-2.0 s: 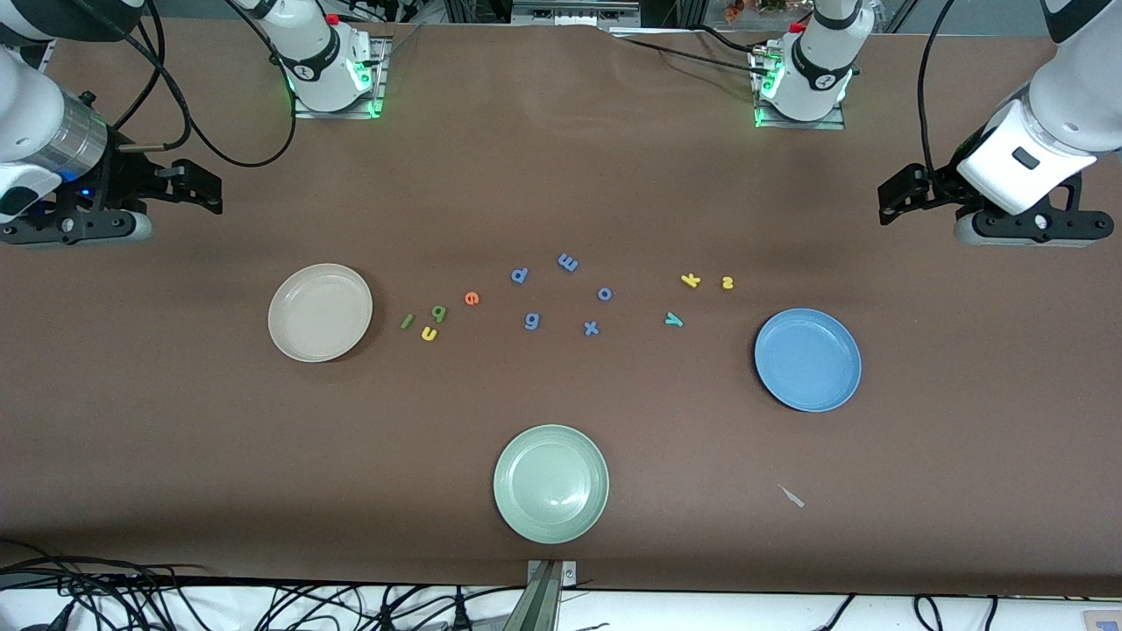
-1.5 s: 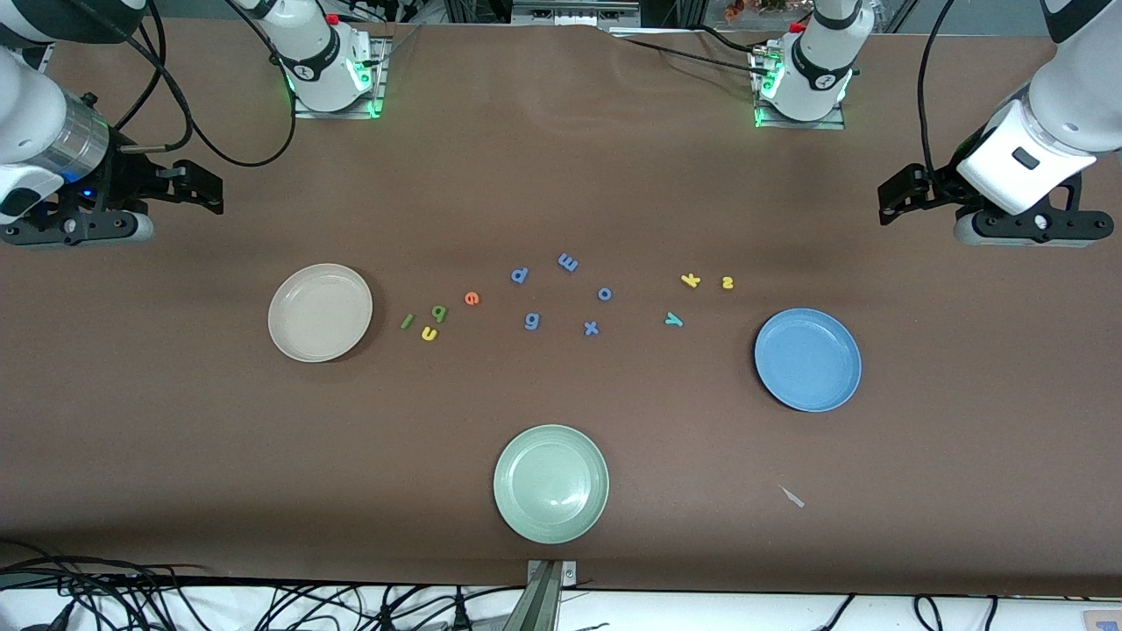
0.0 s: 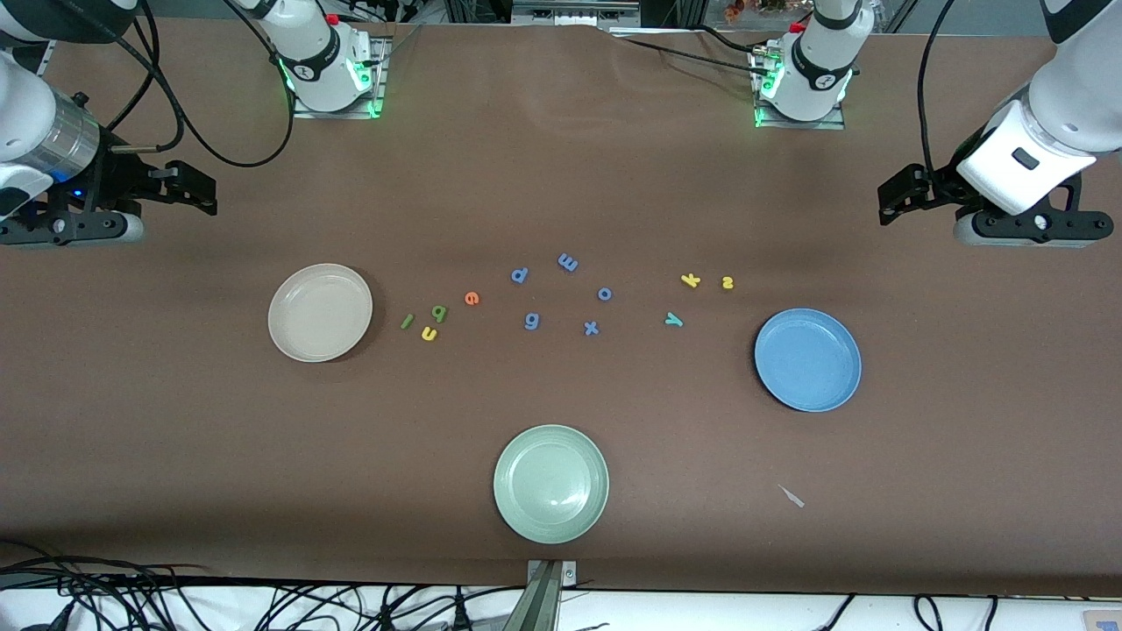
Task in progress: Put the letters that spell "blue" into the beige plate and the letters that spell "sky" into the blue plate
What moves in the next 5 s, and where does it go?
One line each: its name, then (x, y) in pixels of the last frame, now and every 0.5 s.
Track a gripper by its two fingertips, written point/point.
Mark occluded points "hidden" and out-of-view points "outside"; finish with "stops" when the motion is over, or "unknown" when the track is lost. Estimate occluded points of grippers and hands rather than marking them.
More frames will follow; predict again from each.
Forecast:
robot's left gripper: (884, 217)/(954, 219) (884, 217)/(954, 219) (884, 217)/(954, 219) (884, 217)/(954, 219) (884, 217)/(954, 219) (865, 232)/(932, 234) (776, 272)/(836, 276) (728, 294)/(783, 283) (696, 297)/(740, 277) (690, 292)/(722, 271) (672, 283)/(698, 264)
robot's right gripper: (143, 212)/(212, 208) (168, 222)/(234, 216) (270, 256)/(328, 254) (334, 295)/(385, 297) (374, 302)/(418, 314) (389, 304)/(431, 319) (377, 309)/(418, 324) (385, 314)/(415, 325) (401, 320)/(411, 323) (387, 316)/(392, 318) (329, 318)/(333, 319)

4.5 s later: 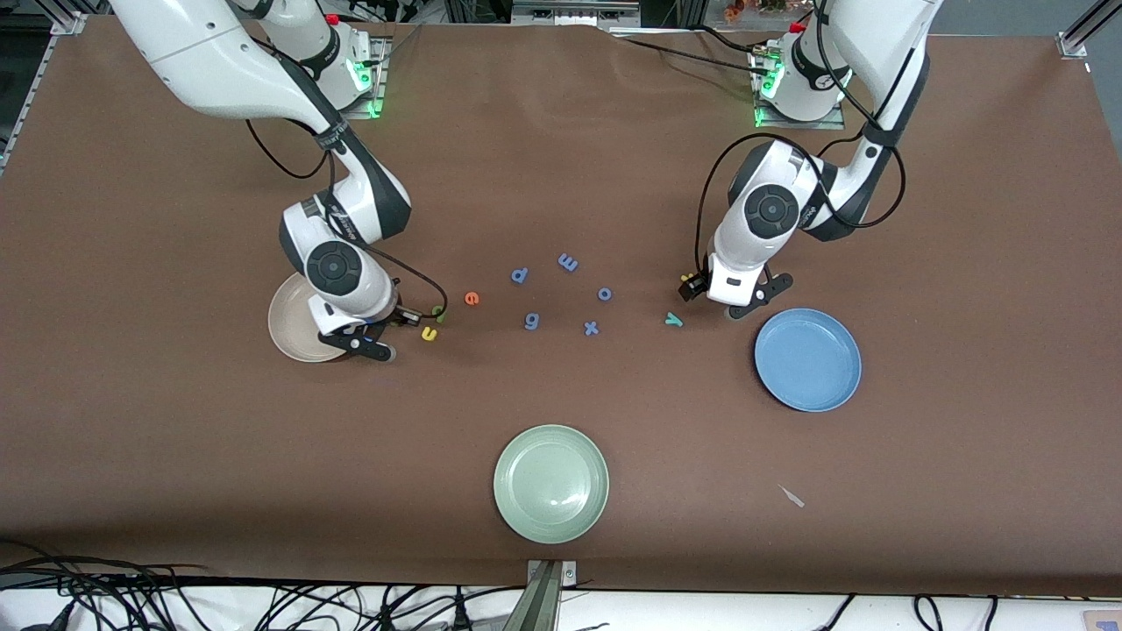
yellow letter u: (428, 333) (428, 333) (428, 333) (428, 333) (428, 333) (428, 333) (428, 333) hidden hidden hidden (323, 321)
yellow letter k: (691, 279) hidden hidden hidden hidden hidden hidden hidden hidden hidden (796, 351)
robot's left gripper: (690, 293)/(724, 272) (672, 283)/(699, 264) (677, 285)/(698, 269) (687, 289)/(698, 280) (687, 289)/(697, 280) (685, 286)/(694, 280) (710, 298)/(720, 292) (792, 338)/(804, 334) (792, 355)/(814, 349) (724, 305)/(774, 303) (704, 284)/(748, 285)
robot's right gripper: (393, 317)/(397, 318) (332, 318)/(336, 318) (332, 311)/(350, 313) (382, 320)/(404, 324) (406, 325)/(435, 333) (409, 327)/(437, 335) (421, 332)/(436, 337) (409, 331)/(421, 334) (319, 317)/(335, 317) (350, 299)/(383, 304) (409, 300)/(442, 308)

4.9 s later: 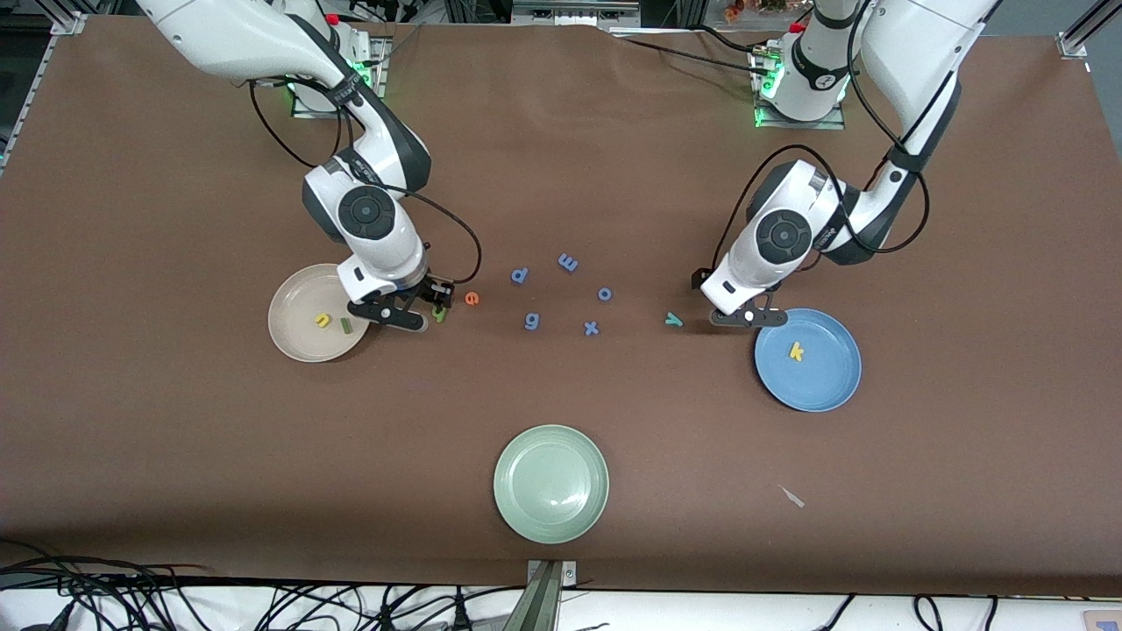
green letter b: (438, 314) hidden hidden hidden hidden hidden hidden (354, 300) (354, 300) (354, 300) hidden
robot's left gripper: (705, 287)/(751, 288) (707, 280)/(741, 282) (716, 280)/(737, 281) (723, 282)/(733, 282) (780, 311)/(791, 313) (802, 337)/(813, 340) (775, 339)/(813, 347) (695, 323)/(743, 319) (668, 330)/(702, 312) (659, 327)/(681, 311) (661, 323)/(679, 310)
robot's right gripper: (405, 296)/(438, 305) (416, 307)/(448, 315) (427, 304)/(456, 310) (434, 309)/(446, 312) (358, 312)/(372, 313) (337, 297)/(353, 297) (346, 292)/(376, 294) (436, 286)/(469, 290) (462, 301)/(493, 302) (454, 303)/(483, 303) (464, 305)/(477, 305)

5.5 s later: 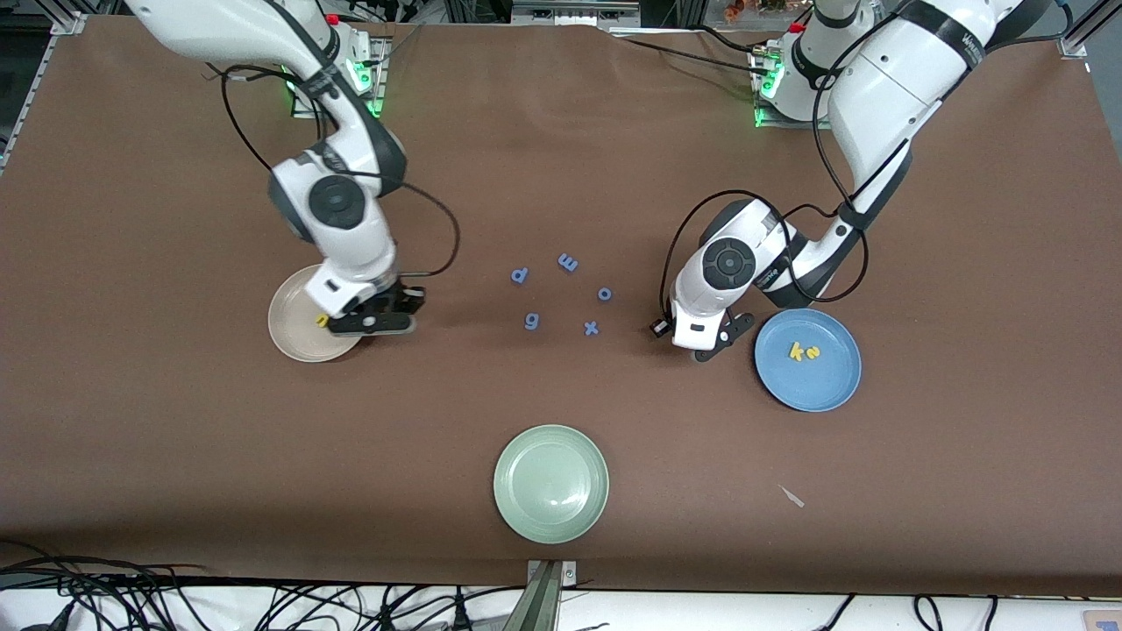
orange letter e: hidden (328, 308) hidden (321, 284) stops
robot's left gripper: (666, 323)/(675, 316) (717, 336)/(728, 331) (779, 351)/(792, 349) (772, 354)/(812, 351) (771, 339)/(825, 341) (822, 289)/(888, 297) (867, 253)/(936, 267) (891, 261)/(961, 270) (900, 238)/(968, 245) stops
robot's right gripper: (386, 319)/(401, 318) (311, 309)/(337, 304) (292, 307)/(341, 299) (234, 250)/(294, 247) (140, 205)/(207, 209) (130, 190)/(198, 193) (133, 187)/(201, 189) (126, 186)/(194, 189) (113, 189)/(184, 193) (110, 195)/(181, 199) (107, 202)/(178, 207)

